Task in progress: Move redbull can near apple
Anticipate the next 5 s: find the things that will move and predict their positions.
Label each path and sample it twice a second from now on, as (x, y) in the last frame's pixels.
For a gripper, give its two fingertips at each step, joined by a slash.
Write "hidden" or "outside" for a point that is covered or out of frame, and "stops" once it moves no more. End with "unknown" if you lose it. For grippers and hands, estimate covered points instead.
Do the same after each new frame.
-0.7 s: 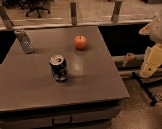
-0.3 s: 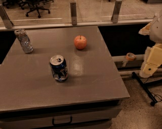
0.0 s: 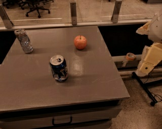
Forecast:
robot gripper: (139, 74)/(137, 32) (118, 70)/(118, 32) (102, 69)/(103, 34) (92, 71)/(92, 37) (85, 67)/(87, 33) (78, 49)/(84, 18) (65, 41)/(73, 15) (52, 39)/(61, 19) (44, 40)/(54, 23) (35, 39)/(46, 25) (25, 35)/(36, 23)

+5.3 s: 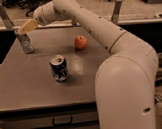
silver Red Bull can: (24, 41) (24, 41) (24, 41) (26, 39) (33, 34) (46, 30) (52, 32) (58, 35) (61, 38) stops
robot gripper: (19, 32)/(31, 20) (16, 37)/(27, 25) (17, 42)/(26, 31) (20, 41)/(26, 34) (27, 35)/(32, 30) (40, 32)/(45, 27) (46, 33)/(52, 28) (52, 36)/(57, 31) (54, 39)/(61, 34) (52, 39)/(62, 31) (50, 40)/(63, 27)

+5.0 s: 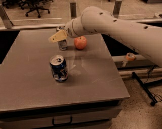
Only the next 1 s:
robot gripper: (50, 40)/(63, 27) (57, 35)/(68, 25) (70, 30)/(77, 24)

